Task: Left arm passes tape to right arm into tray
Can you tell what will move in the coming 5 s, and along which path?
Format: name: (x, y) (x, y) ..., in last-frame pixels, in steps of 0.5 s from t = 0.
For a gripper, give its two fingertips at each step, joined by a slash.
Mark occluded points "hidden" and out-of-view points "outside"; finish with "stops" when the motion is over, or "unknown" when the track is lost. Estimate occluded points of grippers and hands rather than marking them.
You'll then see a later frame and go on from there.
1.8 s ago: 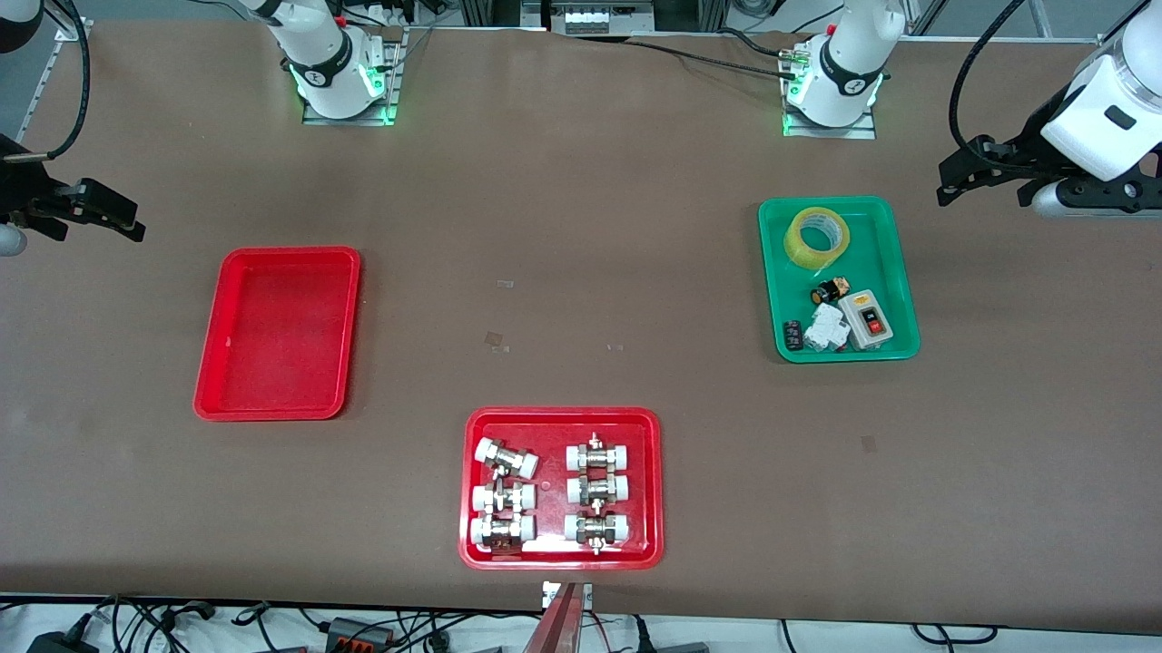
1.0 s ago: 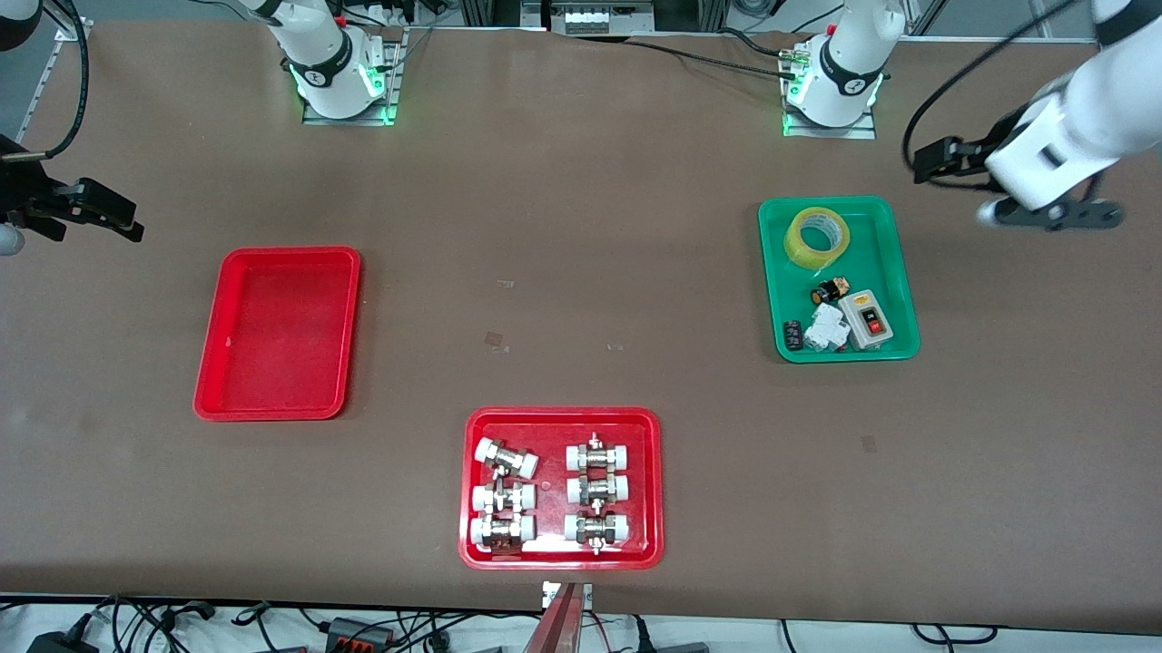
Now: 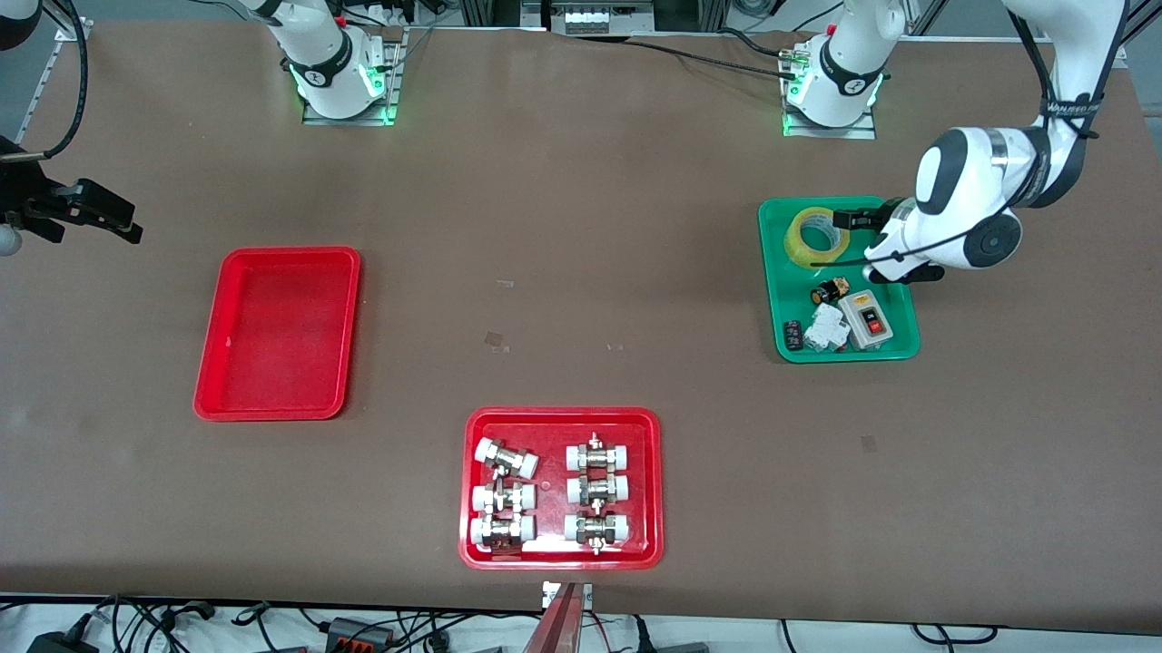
yellow tape roll: (817, 238) (816, 237) (815, 236) (816, 237) (802, 239) (692, 192) (563, 153) (526, 163) (535, 181) (542, 191) (548, 193)
robot's left gripper: (839, 215)/(886, 212) (822, 226)/(864, 220) (830, 224)/(847, 222) (833, 227)/(843, 225) (850, 240)/(860, 240) (725, 201)/(735, 204) (574, 127)/(586, 131) (559, 171)/(571, 173) (567, 180)/(579, 181) (570, 183)/(582, 184) (578, 185)/(589, 186)
robot's right gripper: (62, 235)/(135, 237) (62, 237)/(135, 238) (61, 238)/(135, 239) (61, 238)/(135, 240) (61, 238)/(135, 239) (88, 248)/(160, 247) (198, 259)/(257, 249) (368, 222)/(408, 194) (471, 200)/(514, 166) (487, 206)/(531, 175) (493, 205)/(537, 173)

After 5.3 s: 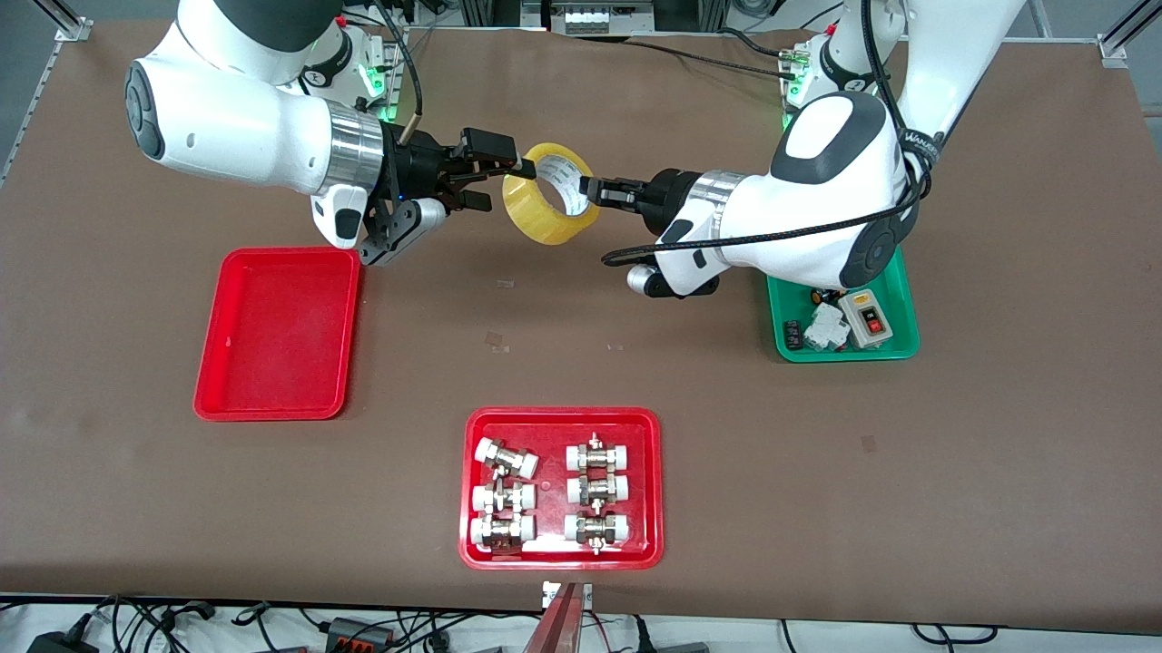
yellow tape roll: (552, 194) (552, 193) (552, 193) (552, 193) (553, 195) (518, 228) (401, 304) (290, 342) (287, 333) (287, 326) (279, 324)
robot's left gripper: (581, 185)/(592, 186) (581, 184)/(592, 185) (581, 184)/(592, 185) (582, 184)/(593, 186) (582, 184)/(594, 185) (624, 192)/(667, 198) (797, 253)/(848, 267) (918, 247)/(985, 264) (945, 200)/(1023, 209) (946, 189)/(1023, 193) (955, 206)/(1030, 206)
robot's right gripper: (496, 203)/(539, 173) (497, 204)/(540, 173) (500, 202)/(542, 172) (519, 195)/(544, 177) (520, 195)/(545, 176) (512, 208)/(538, 191) (354, 312)/(370, 307) (250, 332)/(254, 336) (261, 328)/(264, 330) (263, 321)/(266, 321) (255, 318)/(262, 318)

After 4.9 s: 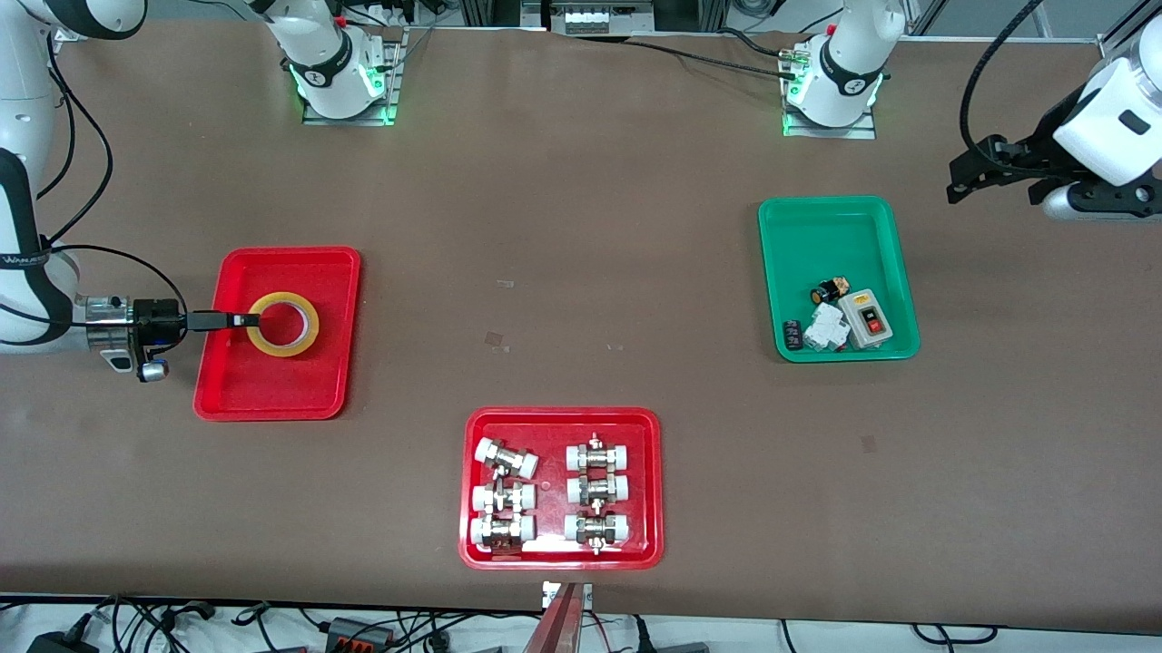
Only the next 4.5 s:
yellow tape roll: (281, 325) (271, 321) (265, 324) (267, 340) stops
robot's left gripper: (951, 197)/(1026, 198) (957, 212)/(1033, 212) (957, 208)/(1032, 207) (957, 207)/(1033, 207) (958, 207)/(1033, 206) (995, 209)/(1072, 206) (1015, 209)/(1092, 207) stops
robot's right gripper: (256, 319)/(261, 320) (258, 319)/(266, 318) (246, 329)/(267, 323) (196, 333)/(236, 321) (118, 304)/(180, 298) (38, 278)/(115, 281) (25, 316)/(104, 319) (20, 299)/(100, 302) (53, 254)/(127, 257) (63, 230)/(136, 232)

